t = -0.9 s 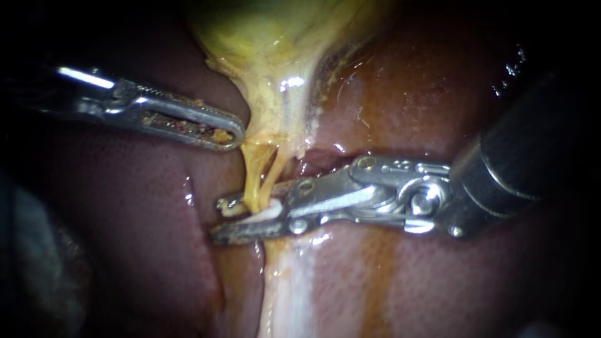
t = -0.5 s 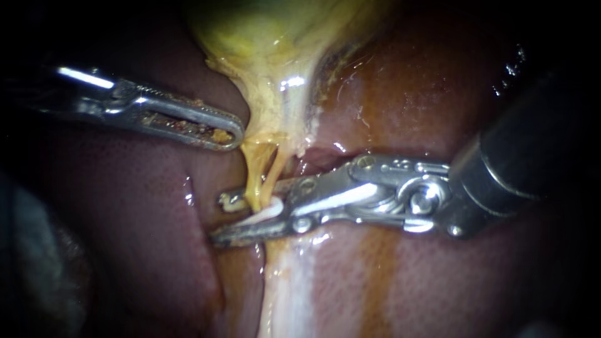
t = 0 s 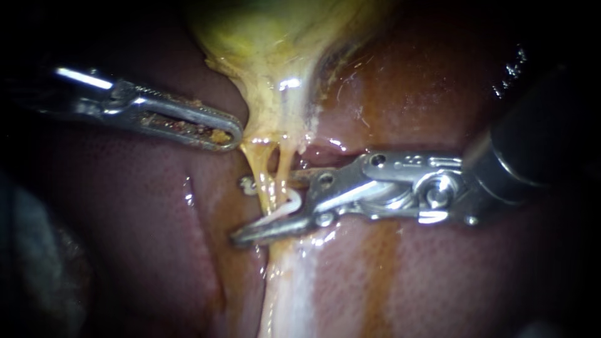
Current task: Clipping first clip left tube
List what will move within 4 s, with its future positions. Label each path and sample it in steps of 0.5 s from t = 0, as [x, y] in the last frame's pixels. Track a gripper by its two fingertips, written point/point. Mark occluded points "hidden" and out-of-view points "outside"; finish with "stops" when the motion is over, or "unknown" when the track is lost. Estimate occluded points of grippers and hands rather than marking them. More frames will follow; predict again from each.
white surgical clip: [272, 202] [328, 193] [342, 191] [313, 210] [300, 217] [281, 224] [258, 232] [253, 257] [247, 255]
yellow tissue tube: [261, 185] [261, 190] [261, 189] [259, 188] [257, 188] [255, 191] [253, 194] [247, 206] [242, 203]
pale pink tissue tube: [284, 183] [289, 189] [290, 189] [288, 188] [290, 187] [288, 189] [284, 192] [280, 203] [277, 202]
right gripper: [239, 183]/[231, 240] [296, 174]/[287, 230] [307, 169]/[300, 229] [280, 190]/[271, 249] [269, 198]/[261, 254] [251, 205]/[244, 262] [227, 214]/[221, 270] [217, 240]/[214, 299] [210, 242]/[206, 291]

